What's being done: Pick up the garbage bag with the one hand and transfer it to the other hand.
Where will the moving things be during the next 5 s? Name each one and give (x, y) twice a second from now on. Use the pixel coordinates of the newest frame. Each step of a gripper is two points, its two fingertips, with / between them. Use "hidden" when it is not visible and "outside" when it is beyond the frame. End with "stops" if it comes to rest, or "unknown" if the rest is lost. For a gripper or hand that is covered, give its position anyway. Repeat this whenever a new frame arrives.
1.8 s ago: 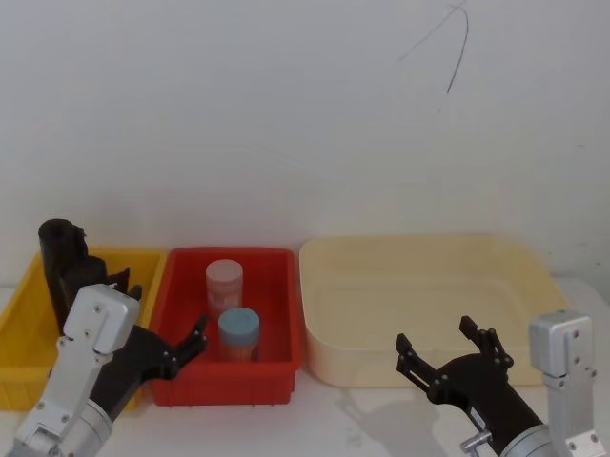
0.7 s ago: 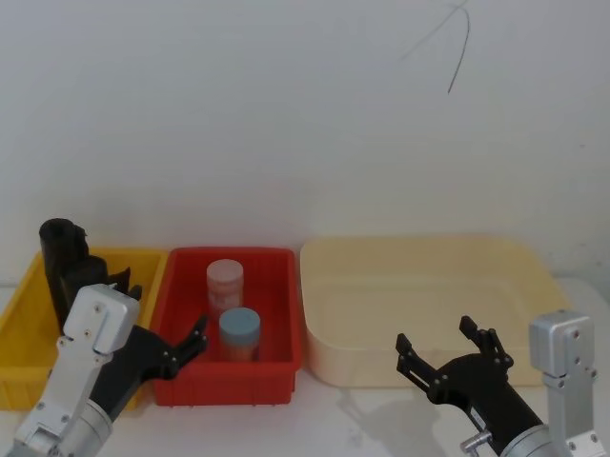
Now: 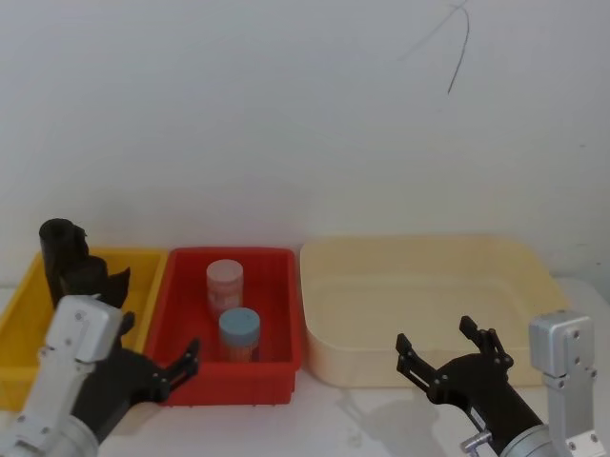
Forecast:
black garbage bag roll: (94, 311) (94, 311) (94, 311) (94, 311) (94, 311) (98, 311) (103, 310) (144, 252) (191, 204) (259, 203) (291, 208)
robot's left gripper: (140, 314)/(201, 342) (91, 313)/(154, 330) (71, 293)/(133, 306) (77, 284)/(138, 298) (85, 279)/(146, 295) (91, 278)/(140, 292) (101, 278)/(131, 287) (129, 217)/(157, 227) (193, 160)/(219, 172) (262, 164)/(286, 175) (295, 169)/(317, 180)
robot's right gripper: (400, 336)/(461, 317) (400, 336)/(461, 317) (400, 336)/(461, 317) (400, 336)/(461, 317) (400, 336)/(461, 317) (400, 336)/(461, 317) (400, 336)/(461, 317) (400, 336)/(461, 317) (400, 336)/(461, 317) (400, 336)/(461, 317) (389, 328)/(449, 308)

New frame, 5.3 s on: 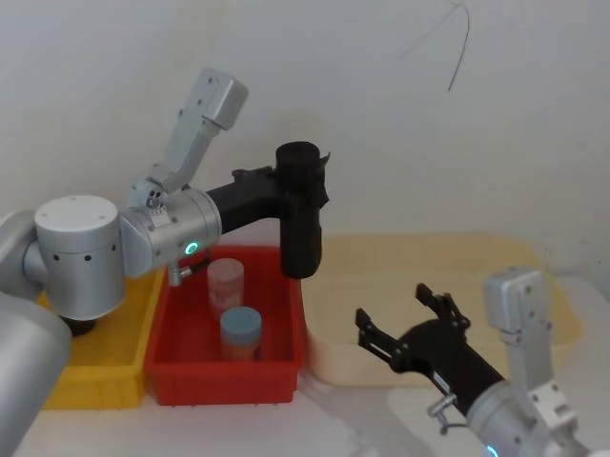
black garbage bag roll: (300, 209) (305, 209) (306, 210) (306, 210) (306, 210) (305, 210) (302, 210) (298, 212) (323, 206) (377, 200) (445, 243)
robot's left gripper: (302, 170)/(324, 181) (307, 170)/(329, 181) (308, 171)/(330, 182) (308, 171)/(331, 182) (308, 171)/(331, 182) (308, 171)/(331, 182) (308, 171)/(331, 182) (306, 170)/(334, 183) (294, 164)/(342, 186) (269, 155)/(319, 175) (240, 153)/(291, 169)
robot's right gripper: (359, 311)/(416, 285) (320, 289)/(374, 258) (300, 271)/(353, 239) (289, 264)/(342, 233) (274, 259)/(326, 228) (263, 251)/(316, 222) (266, 242)/(305, 222) (268, 239)/(299, 223) (290, 228)/(323, 215) (354, 208)/(388, 201) (408, 209)/(451, 205)

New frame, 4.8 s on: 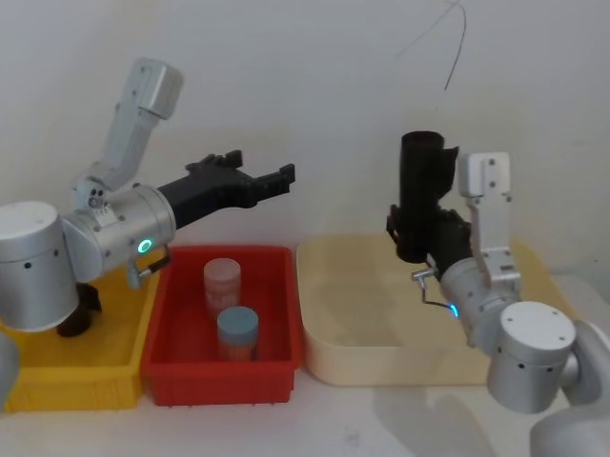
black garbage bag roll: (421, 196) (480, 314) (496, 328) stops
robot's left gripper: (248, 154)/(299, 170) (233, 153)/(285, 168) (229, 153)/(281, 168) stops
robot's right gripper: (400, 207)/(435, 203) (401, 216)/(457, 209) (381, 211)/(437, 198) (330, 241)/(383, 216) (260, 302)/(308, 267) (226, 316)/(274, 280) (213, 325)/(259, 288) (205, 330)/(250, 292) (211, 333)/(254, 296) (220, 332)/(263, 297) (217, 337)/(259, 301)

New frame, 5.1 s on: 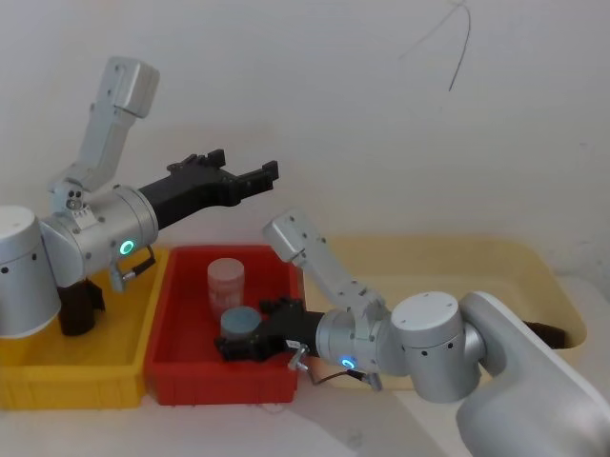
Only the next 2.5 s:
toothpick jar with blue lid: (239, 336) (237, 336) (240, 318) (294, 314) (349, 310) (403, 306)
robot's right gripper: (216, 340)/(257, 303) (219, 331)/(247, 307) (225, 303)/(254, 282) (279, 223)/(312, 207) (355, 205)/(392, 192) (375, 221)/(431, 202)

